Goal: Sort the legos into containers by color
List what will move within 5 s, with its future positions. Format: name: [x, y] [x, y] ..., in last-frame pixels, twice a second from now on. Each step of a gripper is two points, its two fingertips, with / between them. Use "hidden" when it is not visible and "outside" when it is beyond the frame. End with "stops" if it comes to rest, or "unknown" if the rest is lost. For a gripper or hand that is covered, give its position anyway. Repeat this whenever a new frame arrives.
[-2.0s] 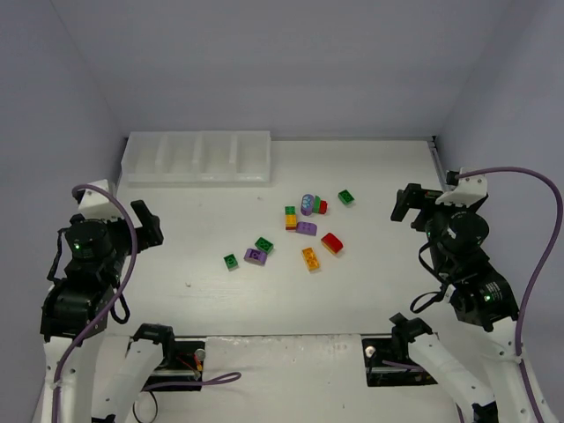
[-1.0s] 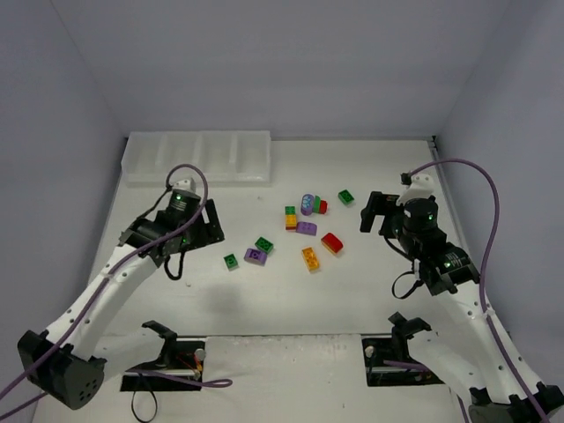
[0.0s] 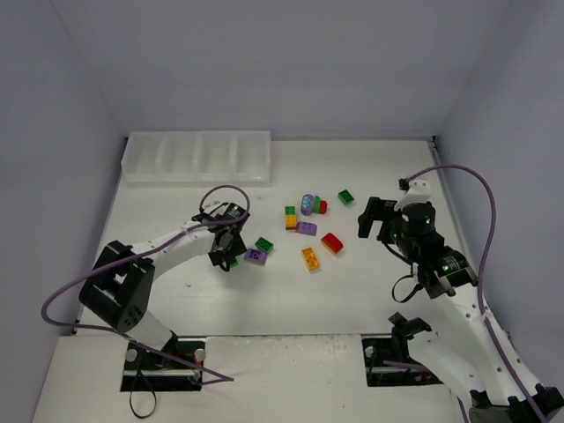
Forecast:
small green square brick: [231, 262] [227, 255] hidden hidden hidden [141, 162] stops
robot's left gripper: [227, 260]/[238, 255] [223, 256]/[229, 253] [142, 170]/[148, 167] [138, 157]/[143, 155] [134, 155]/[157, 144] [191, 165]/[216, 161] [253, 228]/[278, 237] [254, 241]/[276, 252] [257, 238]/[266, 242] [162, 162]/[173, 159] [138, 157]/[147, 152]
robot's right gripper: [359, 219]/[391, 221] [359, 220]/[391, 222] [359, 220]/[391, 222] [358, 222]/[390, 224] [356, 226]/[388, 227] [355, 227]/[386, 227] [352, 228]/[383, 227] [353, 230]/[383, 227] [352, 230]/[381, 228] [349, 230]/[379, 228] [348, 225]/[378, 224]

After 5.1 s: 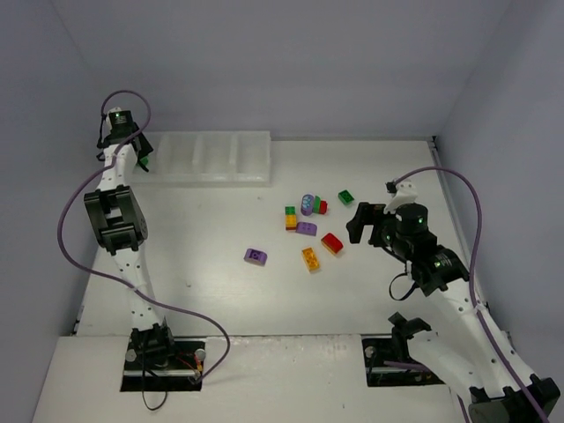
robot's left gripper: [138, 156]/[147, 151] [136, 160]/[158, 148] [181, 181]/[208, 175] [238, 249]/[265, 255] [249, 256]/[273, 261] [241, 244]/[255, 245] [177, 158]/[190, 152] [177, 158]/[195, 148] [189, 153]/[211, 147] [287, 229]/[310, 236] [299, 261]/[316, 261]
robot's right gripper: [347, 225]/[377, 225] [346, 225]/[375, 225] [346, 225]/[376, 225] [345, 229]/[374, 228] [346, 230]/[375, 227] [345, 231]/[374, 229] [343, 228]/[373, 228] [344, 224]/[374, 225] [344, 224]/[374, 224] [353, 220]/[383, 223] [364, 222]/[394, 228]

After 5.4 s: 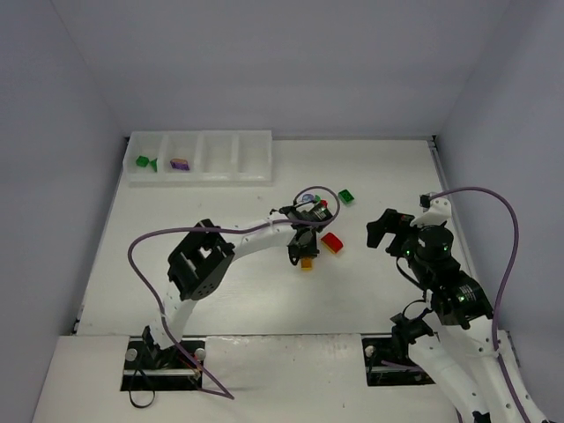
orange-yellow long brick: [307, 258] [251, 195] [215, 145] [220, 151] stops
purple flat brick: hidden [307, 228] [307, 228] [307, 228] [307, 228] [307, 228] [307, 228] [301, 233] [277, 223] [240, 197] [202, 172]
robot's left gripper: [305, 258]/[309, 258] [265, 212]/[271, 212] [213, 139]/[218, 139] [204, 144]/[224, 143] [249, 158]/[268, 165] [299, 211]/[312, 225] [306, 220]/[316, 232] [304, 231]/[308, 235] [289, 199]/[294, 203] [186, 150]/[192, 149] [182, 142]/[188, 141]
robot's right gripper: [368, 225]/[399, 231] [363, 228]/[394, 233] [357, 227]/[387, 231] [356, 227]/[386, 231] [356, 228]/[386, 231] [355, 229]/[385, 231] [355, 230]/[384, 231] [355, 230]/[384, 232] [354, 231]/[384, 232] [352, 228]/[382, 229] [349, 230]/[378, 231]

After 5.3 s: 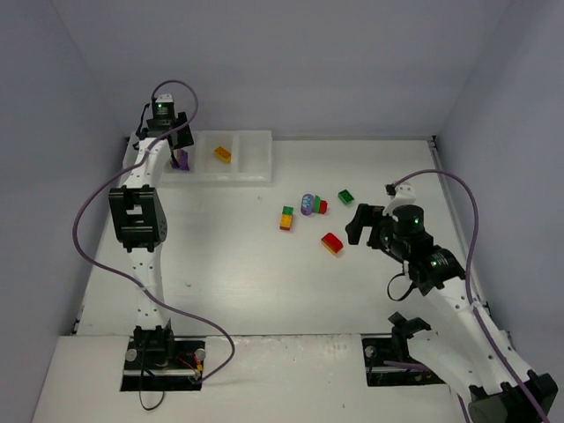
green brick: [345, 197] [345, 197] [345, 197] hidden [311, 184] [294, 199] [280, 210] [280, 210] [265, 205] [218, 190] [170, 176]
robot's left gripper: [174, 145]/[189, 141] [174, 149]/[198, 143] [205, 172]/[232, 170] [212, 211]/[239, 209] [223, 189]/[249, 187] [255, 190]/[273, 189] [266, 202]/[280, 203] [281, 210]/[283, 210] [263, 198]/[265, 198] [157, 148]/[160, 147] [143, 159]/[147, 157]
robot's right gripper: [346, 228]/[376, 229] [335, 198]/[358, 197] [340, 196]/[356, 195] [341, 199]/[350, 197] [331, 183]/[337, 179] [280, 214]/[284, 207] [276, 214]/[280, 207] [275, 214]/[279, 206] [271, 223]/[289, 196] [288, 223]/[313, 209] [302, 228]/[329, 221]

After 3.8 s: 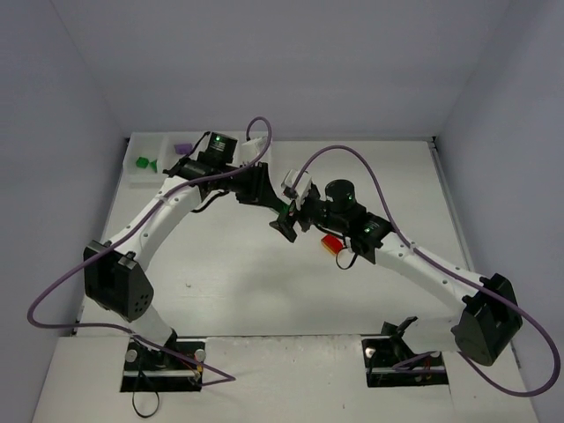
green brick: [280, 210] [233, 195] [185, 181] [143, 167] hidden [143, 167] stops
red curved brick: [332, 242] [332, 242] [332, 242] [332, 242] [332, 242] [333, 242] [332, 239] [320, 223] [301, 218] [295, 213] [294, 213]
yellow flat plate: [330, 248] [330, 248] [330, 248] [330, 248] [330, 248] [331, 247] [330, 242] [316, 226] [297, 223] [291, 218] [290, 219]
robot's left gripper: [278, 206]/[280, 207] [184, 163]/[188, 162] [140, 152]/[143, 150] [136, 157]/[154, 147] [146, 144]/[167, 131] [210, 201]/[233, 195] [221, 205]/[244, 200] [242, 203]/[262, 203] [267, 202]/[278, 212] [279, 205]/[283, 218] [285, 209]/[287, 220]
robot's right gripper: [270, 223]/[284, 197] [283, 217]/[307, 199] [299, 228]/[324, 219] [307, 228]/[333, 224] [314, 235]/[335, 231] [322, 241]/[339, 236] [327, 245]/[334, 243] [314, 223]/[320, 219] [296, 226]/[299, 220] [290, 221]/[292, 214] [289, 222]/[290, 215]

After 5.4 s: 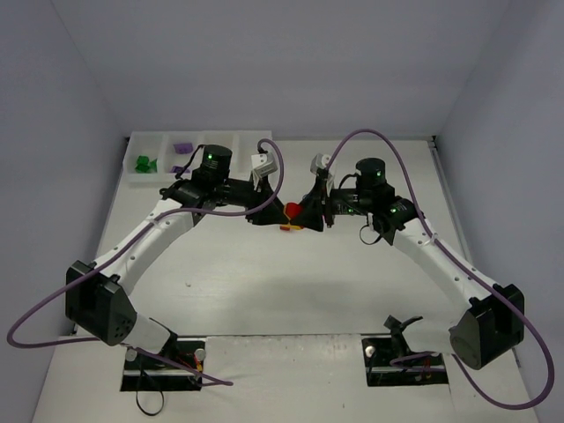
red curved brick: [295, 213] [295, 216] [293, 220] [293, 221] [293, 221] [294, 220] [294, 221] [297, 221] [305, 213] [316, 210] [321, 212]
yellow flat plate: [291, 219] [291, 222] [290, 225] [289, 226] [290, 226] [290, 225] [290, 225] [290, 226] [272, 213] hidden [212, 164]
robot's left gripper: [288, 214]/[289, 220] [288, 211]/[290, 223] [289, 213]/[290, 229] [289, 217]/[290, 232] [290, 224]/[290, 229] [290, 224]/[290, 229] [290, 224]/[290, 229] [290, 224]/[290, 229] [282, 230]/[282, 235] [223, 156]/[229, 157] [206, 149]/[224, 149]
robot's right gripper: [290, 221]/[291, 214] [290, 224]/[291, 217] [290, 228]/[290, 222] [288, 231]/[288, 224] [289, 229]/[289, 222] [289, 229]/[289, 220] [290, 228]/[290, 221] [291, 226]/[291, 220] [300, 217]/[301, 211] [311, 211]/[315, 206] [316, 213]/[321, 209]

